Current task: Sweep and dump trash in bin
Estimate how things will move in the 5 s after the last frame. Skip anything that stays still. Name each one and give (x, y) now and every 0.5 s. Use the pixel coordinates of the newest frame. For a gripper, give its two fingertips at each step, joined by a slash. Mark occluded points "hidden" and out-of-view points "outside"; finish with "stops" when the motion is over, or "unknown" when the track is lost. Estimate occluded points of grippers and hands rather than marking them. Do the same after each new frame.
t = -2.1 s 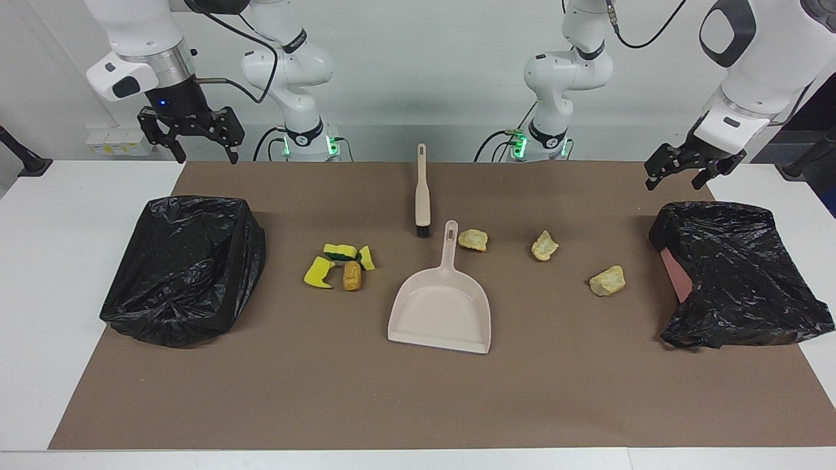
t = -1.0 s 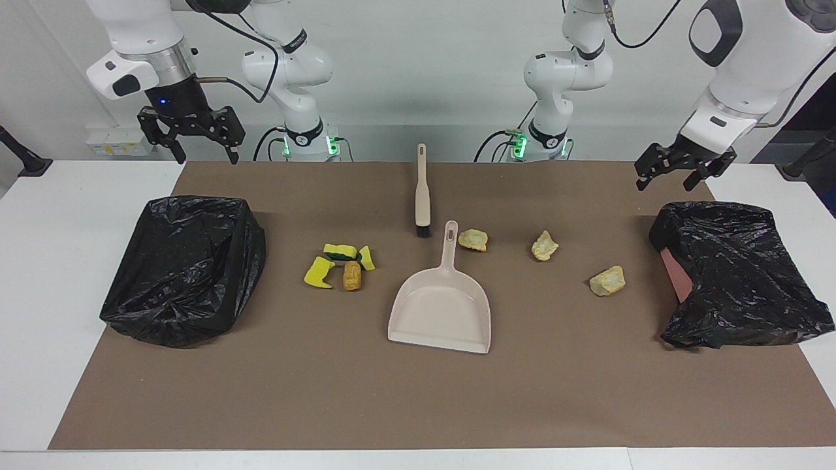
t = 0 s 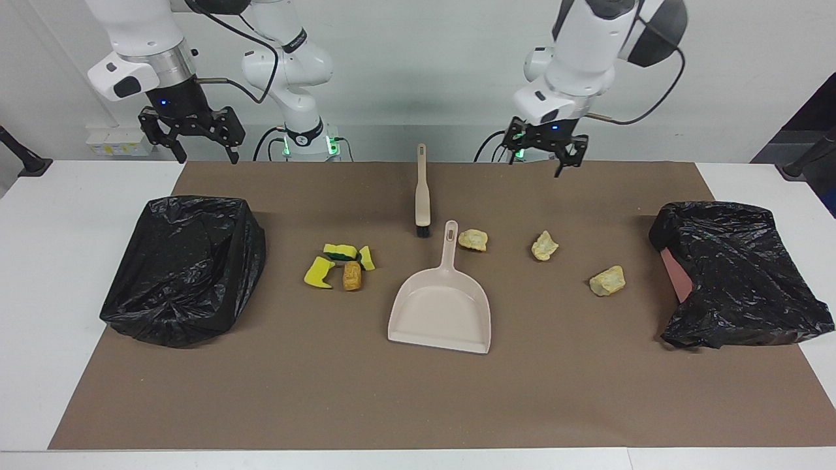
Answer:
beige hand brush: (422, 196) (422, 196) (422, 196) (422, 196) (422, 196) (422, 198) (448, 195) (492, 206) (554, 235) (611, 262) (646, 265)
pale yellow chunk: (473, 240) (473, 240) (473, 240) (473, 240) (473, 240) (473, 240) (473, 240) (490, 253) stops
robot's left gripper: (516, 163)/(558, 174) (457, 171)/(493, 181) (424, 175)/(455, 184) (408, 165)/(437, 175) (407, 169)/(436, 177) (417, 173)/(429, 176) (447, 168)/(456, 169) (490, 174)/(499, 175) (543, 203)/(553, 203) (605, 230)/(616, 230) (636, 234)/(646, 235)
robot's right gripper: (185, 161)/(234, 161) (187, 160)/(235, 160) (189, 160)/(236, 160) (189, 158)/(236, 159) (189, 158)/(236, 159) (189, 158)/(236, 159) (189, 158)/(236, 159) (197, 152)/(244, 151) (256, 173)/(301, 171) (354, 219)/(394, 221) (409, 242)/(446, 245)

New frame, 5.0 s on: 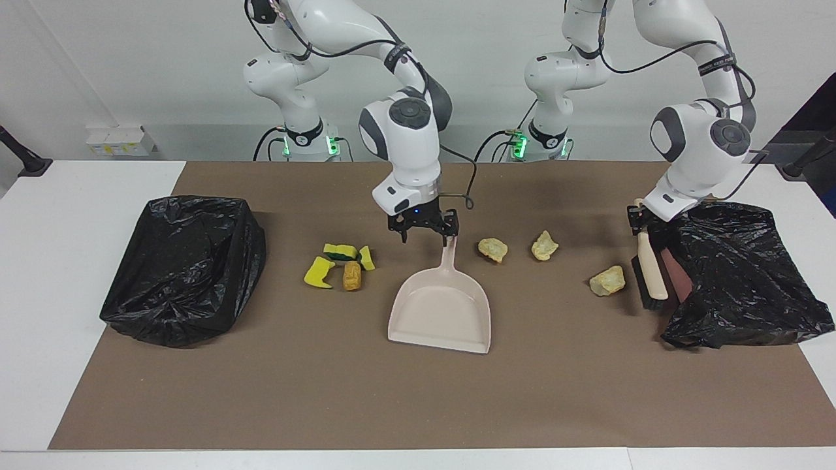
beige hand brush: (648, 265) (624, 263) (583, 257) (559, 248) (564, 243) (566, 238) (545, 237) (523, 235) (483, 228) (469, 223) (501, 233)
beige dustpan: (440, 304) (440, 304) (440, 304) (450, 307) (425, 293) (413, 245) (427, 242) (436, 244) stops
pale yellow chunk: (492, 248) (492, 248) (492, 248) (492, 248) (492, 248) (492, 248) (492, 248) (485, 248) (446, 244) (427, 242) (425, 242)
pale yellow chunk: (543, 245) (543, 245) (543, 245) (533, 239) (533, 239) (533, 239) (525, 239) (505, 237) (464, 231) (439, 226) (440, 228)
large pale yellow chunk: (607, 281) (598, 278) (559, 267) (535, 260) (534, 260) (534, 260) (524, 261) (504, 261) (462, 258) (447, 256) (451, 257)
robot's left gripper: (636, 233)/(647, 234) (616, 233)/(626, 235) (584, 227)/(593, 229) (556, 219)/(565, 221) (560, 212)/(569, 213) (558, 207)/(567, 207) (535, 210)/(543, 211) (515, 210)/(524, 210) (477, 204)/(486, 205) (466, 194)/(475, 196) (493, 202)/(503, 202)
robot's right gripper: (406, 240)/(443, 244) (432, 249)/(468, 250) (437, 253)/(459, 254) (438, 256)/(450, 255) (393, 240)/(405, 236) (363, 213)/(371, 204) (378, 223)/(382, 213) (387, 228)/(391, 219) stops

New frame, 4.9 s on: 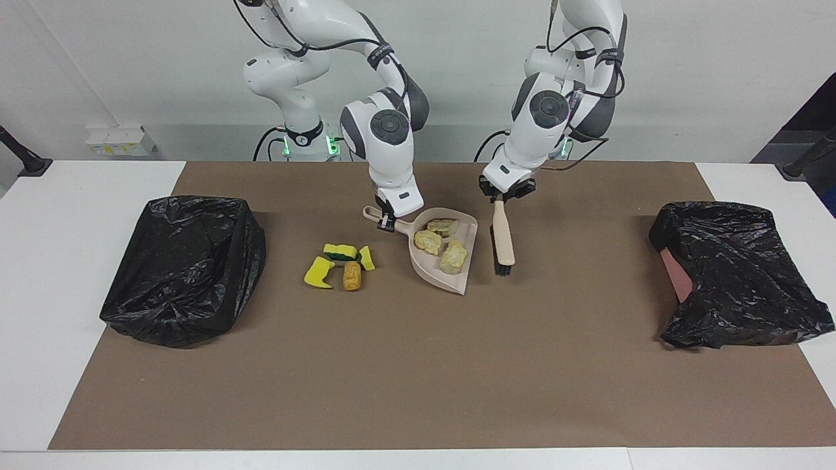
beige hand brush: (502, 234) (495, 224) (472, 212) (468, 209) stops
beige dustpan: (438, 247) (419, 252) (376, 251) (296, 249) (205, 239) (162, 227) (137, 219) (127, 221) (112, 217) (113, 198) (188, 214)
pale yellow chunk: (427, 242) (408, 245) (364, 241) (287, 238) (200, 226) (167, 215) (163, 210) (175, 219) (173, 222) (163, 238) hidden
pale yellow chunk: (441, 227) (427, 231) (389, 230) (317, 227) (233, 219) (200, 210) (192, 205) (190, 209) (188, 212) (187, 214) hidden
large pale yellow chunk: (453, 256) (431, 263) (383, 265) (302, 264) (213, 251) (180, 238) (193, 230) (191, 240) (187, 244) (187, 243) hidden
robot's left gripper: (492, 202)/(502, 202) (486, 194)/(495, 194) (461, 184)/(470, 184) (455, 185)/(467, 184) (459, 202)/(490, 198) (513, 231)/(546, 228) (584, 238)/(618, 234) (640, 218)/(682, 217) (652, 195)/(698, 195) (652, 184)/(698, 185) (647, 183)/(693, 183)
robot's right gripper: (390, 230)/(394, 221) (366, 230)/(372, 220) (320, 220)/(329, 211) (240, 217)/(250, 208) (141, 206)/(152, 197) (79, 192)/(90, 183) (63, 197)/(69, 186) (53, 209)/(53, 197) (38, 208)/(38, 196) (25, 163)/(30, 151) (116, 175)/(125, 165)

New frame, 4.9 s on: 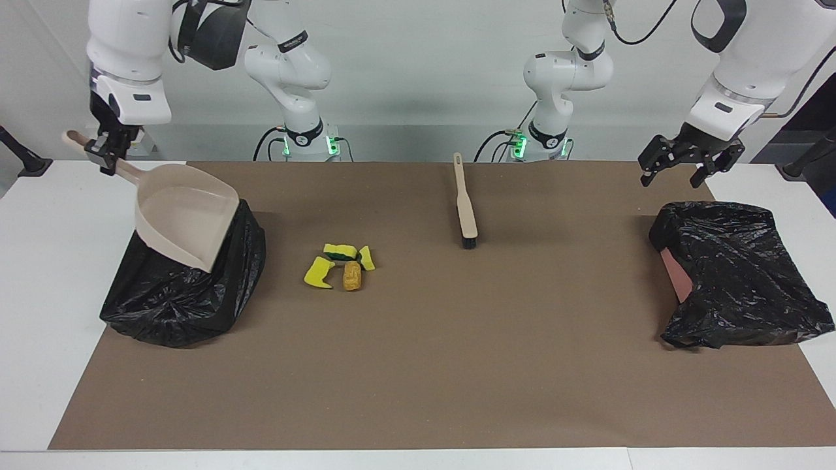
beige dustpan: (180, 211) (258, 236) (313, 276) (376, 312) (420, 330) (460, 325) (475, 325) stops
robot's left gripper: (648, 183)/(694, 183) (648, 182)/(693, 183) (647, 182)/(693, 182) (646, 181)/(692, 182) (646, 179)/(691, 180) (644, 180)/(689, 181) (642, 181)/(687, 182) (635, 197)/(680, 198) (604, 227)/(649, 230) (553, 254)/(596, 255) (501, 274)/(541, 273)
robot's right gripper: (108, 172)/(117, 162) (199, 187)/(211, 180) (276, 222)/(290, 216) (359, 253)/(373, 251) (405, 268)/(418, 267) (452, 265)/(464, 264) (461, 270)/(473, 269) (452, 270)/(477, 266) (435, 240)/(472, 234) (438, 194)/(472, 187) (444, 188)/(474, 181)

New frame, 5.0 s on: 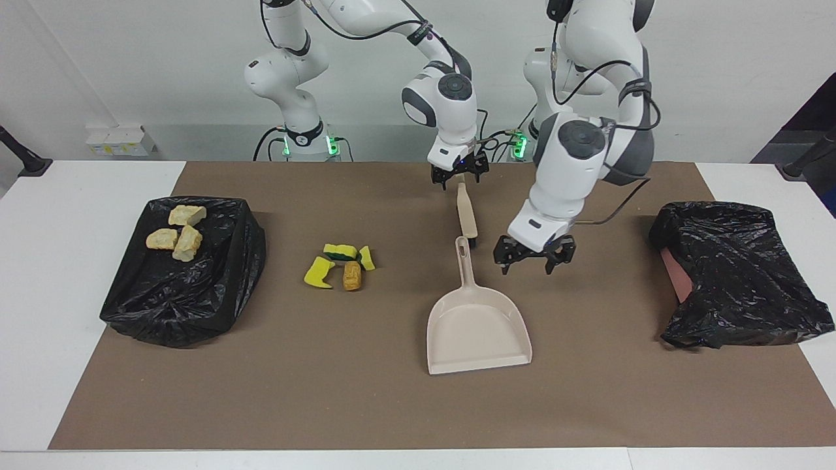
beige hand brush: (465, 206) (465, 206) (465, 206) (459, 209) (427, 213) (357, 223) (301, 240) (295, 253) (334, 246) (383, 241) (417, 240)
beige dustpan: (477, 326) (477, 326) (477, 326) (479, 326) (497, 330) (506, 321) (503, 298) (486, 272) (465, 253) (457, 251) (452, 251)
large yellow sponge piece: (319, 273) (319, 273) (319, 273) (319, 273) (319, 273) (319, 273) (319, 273) (319, 273) (352, 263) (403, 257) (437, 256)
yellow-green sponge piece: (340, 252) (340, 252) (340, 252) (340, 252) (340, 252) (340, 252) (340, 252) (340, 252) (363, 245) (405, 235) (436, 232)
small yellow-green sponge piece: (366, 257) (366, 257) (366, 257) (366, 257) (366, 257) (366, 257) (366, 257) (366, 257) (383, 254) (426, 243) (455, 238)
brown bread roll: (351, 275) (351, 275) (351, 275) (351, 275) (351, 275) (351, 275) (351, 275) (351, 275) (371, 271) (425, 261) (459, 257)
robot's left gripper: (505, 273)/(545, 272) (471, 275)/(509, 274) (456, 271)/(491, 269) (465, 272)/(478, 271) (484, 275)/(496, 275) (523, 266)/(536, 270) (546, 259)/(555, 268) (536, 249)/(540, 259) (512, 232)/(515, 242) (501, 231)/(504, 241) (498, 230)/(502, 239)
robot's right gripper: (445, 188)/(475, 181) (443, 178)/(472, 171) (449, 177)/(463, 174) (449, 181)/(458, 179) (417, 178)/(426, 177) (353, 184)/(363, 183) (292, 200)/(302, 201) (292, 210)/(302, 211) (328, 206)/(337, 205) (371, 207)/(380, 205) (414, 203)/(423, 201)

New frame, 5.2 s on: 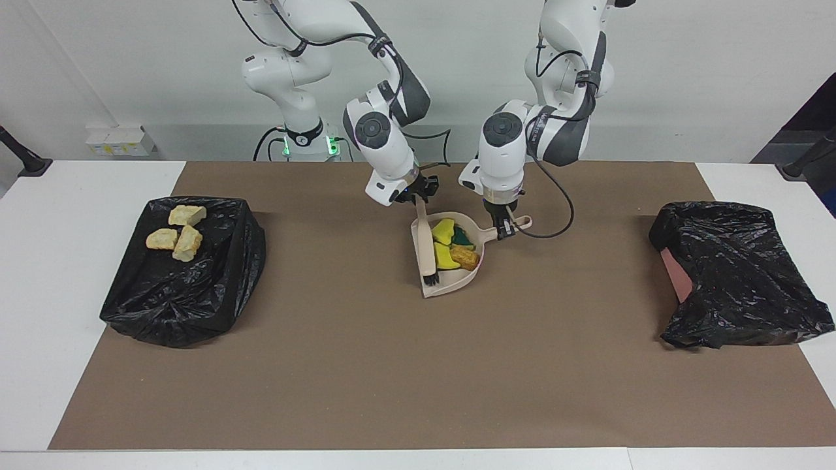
beige hand brush: (425, 240) (407, 222) (398, 202) (422, 196) (426, 201) stops
beige dustpan: (452, 251) (458, 267) (483, 271) (535, 267) (600, 260) (671, 242) (734, 226) (764, 235) (779, 239) (805, 224) (816, 218)
large yellow sponge piece: (444, 257) (432, 272) (467, 276) (520, 271) (586, 265) (658, 248) (718, 232) (739, 245) (730, 259) (713, 267) (705, 270)
yellow-green sponge piece: (443, 232) (447, 246) (473, 251) (523, 245) (586, 237) (656, 222) (717, 205) (740, 213) (738, 227) (735, 237) (735, 242)
small yellow-green sponge piece: (461, 239) (466, 251) (493, 257) (542, 251) (606, 245) (678, 229) (741, 210) (767, 218) (767, 232) (764, 241) (764, 244)
brown bread roll: (464, 257) (471, 271) (499, 277) (552, 272) (618, 266) (691, 250) (753, 232) (774, 241) (757, 257) (728, 268) (715, 273)
robot's left gripper: (497, 230)/(501, 239) (503, 243)/(508, 252) (532, 250)/(538, 260) (585, 241)/(593, 251) (648, 237)/(657, 248) (723, 224)/(733, 234) (799, 198)/(808, 208) outside outside outside outside
robot's right gripper: (416, 203)/(425, 201) (397, 186)/(407, 184) (389, 164)/(399, 164) (417, 160)/(426, 159) (418, 170)/(427, 170) (420, 177)/(431, 176) (415, 179)/(446, 178) (396, 198)/(430, 199) (369, 206)/(407, 208) (308, 211)/(350, 212) (228, 197)/(274, 198)

